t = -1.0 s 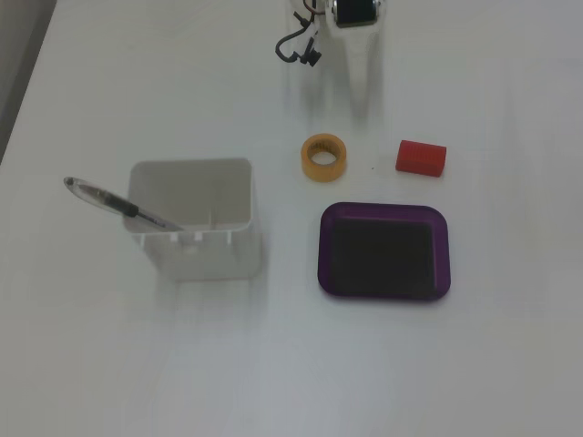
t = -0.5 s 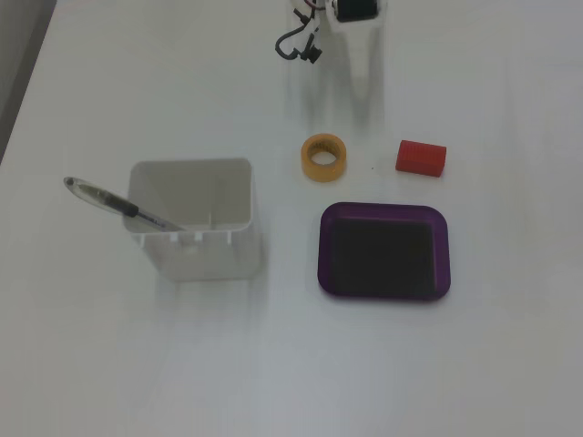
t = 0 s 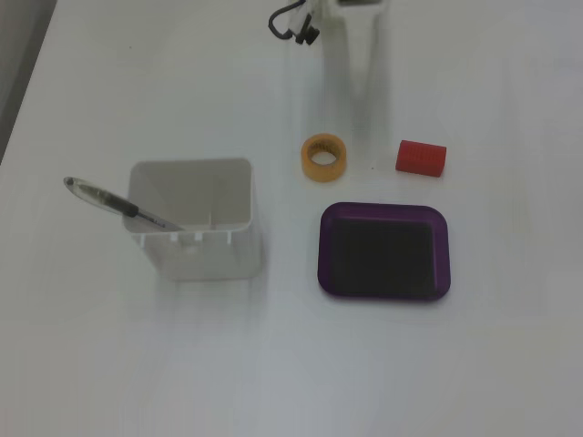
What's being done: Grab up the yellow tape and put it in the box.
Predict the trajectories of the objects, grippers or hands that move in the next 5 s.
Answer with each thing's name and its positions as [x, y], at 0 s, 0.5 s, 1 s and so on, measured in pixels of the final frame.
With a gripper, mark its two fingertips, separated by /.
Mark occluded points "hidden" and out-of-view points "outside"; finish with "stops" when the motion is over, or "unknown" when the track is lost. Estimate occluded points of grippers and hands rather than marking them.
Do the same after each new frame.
yellow tape roll: [323, 157] [324, 157] [324, 156] [325, 149] [331, 121] [428, 85] [445, 188] [373, 238] [376, 247] stops
gripper: [361, 89]/[361, 95] [337, 120]/[334, 140] [328, 120]/[325, 140] [331, 123]/[329, 143] [334, 109]/[334, 109] [423, 85]/[424, 85] [438, 183]/[438, 183] [377, 223]/[377, 224] [372, 225]/[374, 232] [381, 154]/[386, 161] [366, 44]/[370, 50]

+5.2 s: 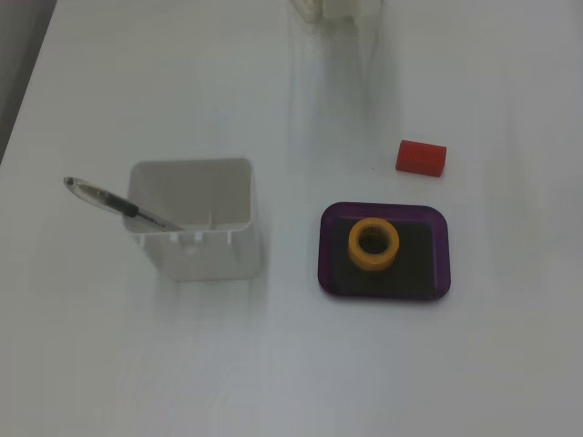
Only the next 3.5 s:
gripper: [361, 27]/[365, 32] [358, 53]/[360, 53] [355, 89]/[356, 91] [353, 96]/[354, 98] stops

